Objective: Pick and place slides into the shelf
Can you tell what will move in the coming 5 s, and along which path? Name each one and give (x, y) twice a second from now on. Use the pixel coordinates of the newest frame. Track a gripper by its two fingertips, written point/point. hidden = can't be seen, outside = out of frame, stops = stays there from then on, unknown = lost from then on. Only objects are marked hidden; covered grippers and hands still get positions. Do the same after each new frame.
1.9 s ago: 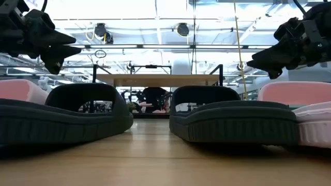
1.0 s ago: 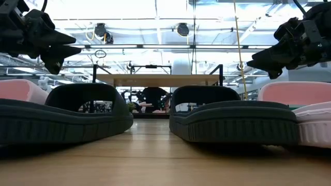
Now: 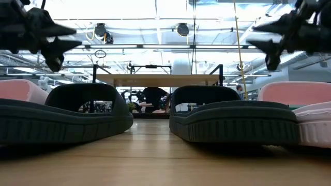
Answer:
robot's left gripper: (81, 42)/(76, 32) outside outside outside outside outside outside outside outside outside outside
robot's right gripper: (251, 31)/(247, 41) outside outside outside outside outside outside outside outside outside outside

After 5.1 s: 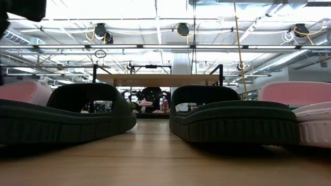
pink slide sandal: (17, 105) (17, 105) (17, 105) (17, 105) (17, 105) (17, 105) (17, 105) (17, 105) (17, 104) (21, 83) (103, 4)
robot's left gripper: outside outside (7, 55)/outside outside (7, 57)/outside (18, 60)/(1, 65) (25, 81)/(9, 90) (24, 88)/(11, 98) (25, 100)/(20, 106) (1, 67)/(0, 67) outside

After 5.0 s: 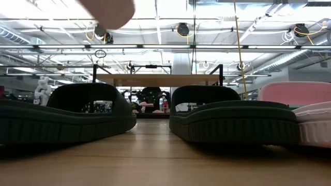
pink slide sandal: (101, 2) (121, 28) (128, 42) (126, 49) (124, 55) (123, 59) (123, 61) (122, 65) (118, 68) stops
robot's left gripper: outside (129, 23)/(129, 23) (130, 49)/(130, 49) (125, 54)/(125, 54) (126, 55)/(126, 55) (127, 59)/(127, 59) (125, 62)/(125, 62) (124, 64)/(124, 64) (121, 69)/(121, 69) (120, 73)/(120, 74) (121, 69)/(120, 74)

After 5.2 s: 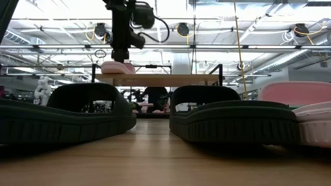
robot's left gripper: (121, 64)/(121, 69) (122, 39)/(121, 43) (118, 11)/(121, 9) (119, 5)/outside (122, 3)/outside outside outside (276, 12)/(299, 0) (287, 46)/(310, 39) (273, 62)/(289, 61) (273, 63)/(289, 62)
robot's right gripper: outside outside outside outside outside/(287, 13) (252, 12)/(246, 29) outside outside outside stops

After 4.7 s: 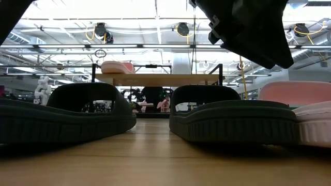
pink slide sandal: (309, 112) (309, 112) (309, 112) (309, 112) (310, 112) (308, 110) (303, 88) (292, 21) (231, 0) (175, 5) (154, 24)
black slide sandal: (233, 117) (233, 117) (233, 117) (233, 117) (233, 116) (231, 116) (225, 117) stops
robot's left gripper: (272, 63)/(288, 62) (272, 63)/(287, 64) (275, 60)/(290, 62) (275, 72)/(291, 75) (264, 82)/(278, 88) (263, 89)/(275, 96) (278, 77)/(278, 77) (274, 15)/(274, 15) outside outside (150, 21)/(150, 21)

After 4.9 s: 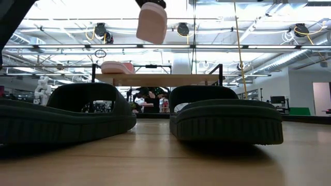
pink slide sandal: (152, 23) (159, 28) (171, 32) (185, 37) (160, 46) (148, 57) (147, 63) (145, 66) stops
robot's left gripper: (149, 18)/(149, 19) (161, 24)/(161, 24) (175, 22)/(175, 22) (183, 36)/(183, 36) (151, 44)/(151, 44) (143, 51)/(143, 51) (146, 62)/(146, 62) (143, 63)/(143, 63) stops

